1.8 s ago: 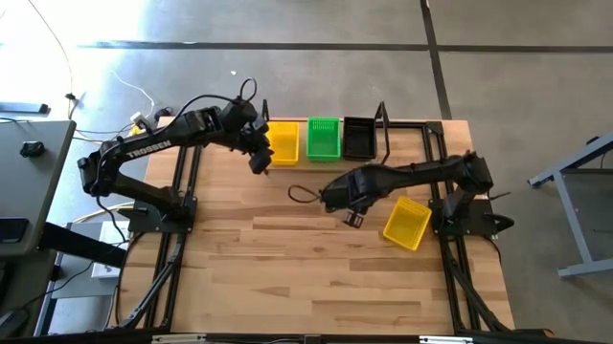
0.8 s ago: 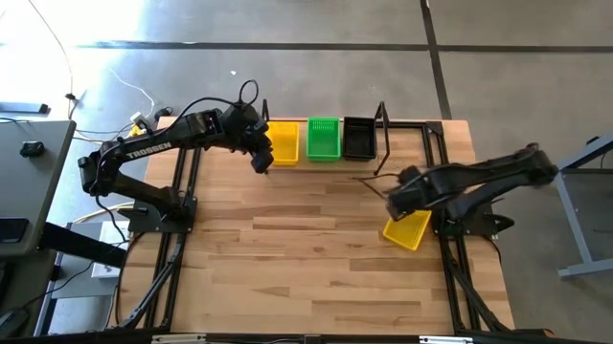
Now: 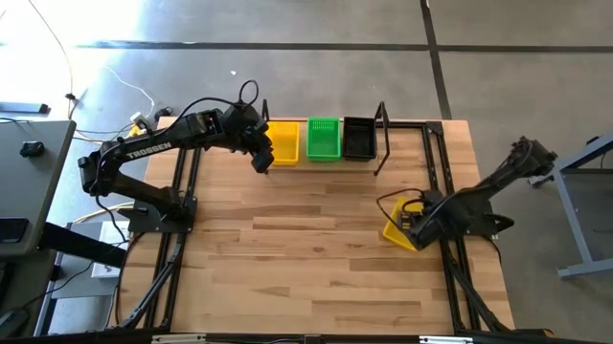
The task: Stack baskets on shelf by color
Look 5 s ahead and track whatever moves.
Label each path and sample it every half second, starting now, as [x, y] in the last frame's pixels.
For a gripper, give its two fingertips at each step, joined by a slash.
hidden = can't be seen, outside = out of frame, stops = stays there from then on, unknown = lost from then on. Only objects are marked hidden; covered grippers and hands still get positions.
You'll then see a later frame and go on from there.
yellow plastic basket: [407, 223] [407, 223] [406, 223] [389, 223] [363, 218] [333, 211] [321, 194] [315, 186] [309, 180] [308, 179] [309, 174]
robot's left gripper: [268, 144]/[272, 150] [268, 144]/[272, 150] [269, 144]/[273, 150] [284, 160]/[287, 167] [295, 180]/[296, 189] [294, 200]/[294, 209] [292, 210]/[291, 220] [294, 212]/[293, 221] [298, 206]/[297, 215] [300, 197]/[299, 205] [299, 196]/[299, 197]
robot's right gripper: [414, 224]/[423, 225] [415, 236]/[424, 236] [416, 235]/[422, 235] [406, 233]/[406, 233] [380, 228]/[380, 228] [349, 217]/[349, 217] [336, 200]/[336, 200] [329, 191]/[329, 191] [321, 185]/[321, 185] stops

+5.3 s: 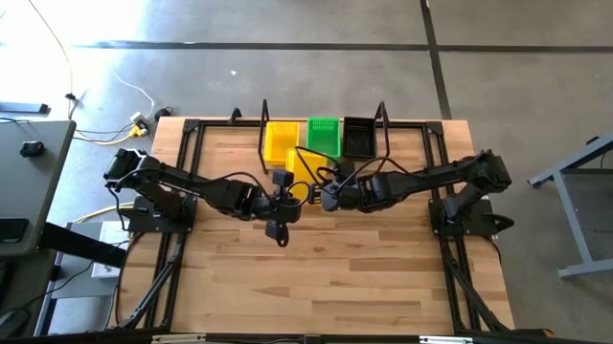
yellow plastic basket: [307, 176] [306, 179] [299, 163] [291, 147] [284, 135] [283, 134] [282, 136] stops
robot's left gripper: [299, 200]/[299, 200] [296, 200]/[296, 200] [293, 184]/[293, 184] [286, 167]/[286, 167] [279, 152]/[279, 152] [276, 154]/[276, 154] [276, 153]/[276, 153] [274, 150]/[275, 152] [275, 150]/[275, 157] [285, 143]/[287, 150] [285, 138]/[286, 145]
robot's right gripper: [320, 185]/[320, 185] [319, 177]/[326, 176] [332, 151]/[339, 149] [348, 123]/[357, 120] [352, 117]/[360, 114] stops

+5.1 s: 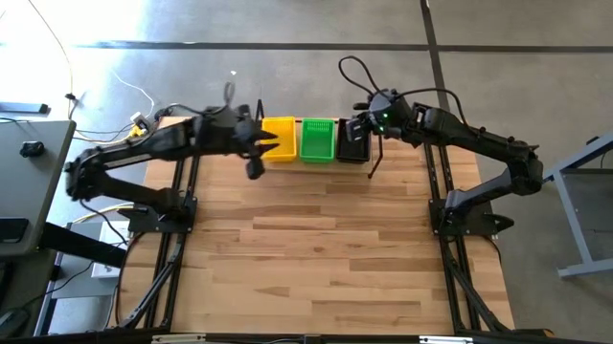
robot's left gripper: [279, 138]/[281, 144] [255, 159]/[255, 164] [242, 171]/[242, 175] [244, 178]/[244, 182] stops
robot's right gripper: [353, 117]/[360, 114] [344, 132]/[351, 129] [339, 133]/[346, 129] [397, 109]/[403, 104] [407, 139]/[412, 135] [390, 165]/[393, 160] [384, 181]/[387, 175] stops

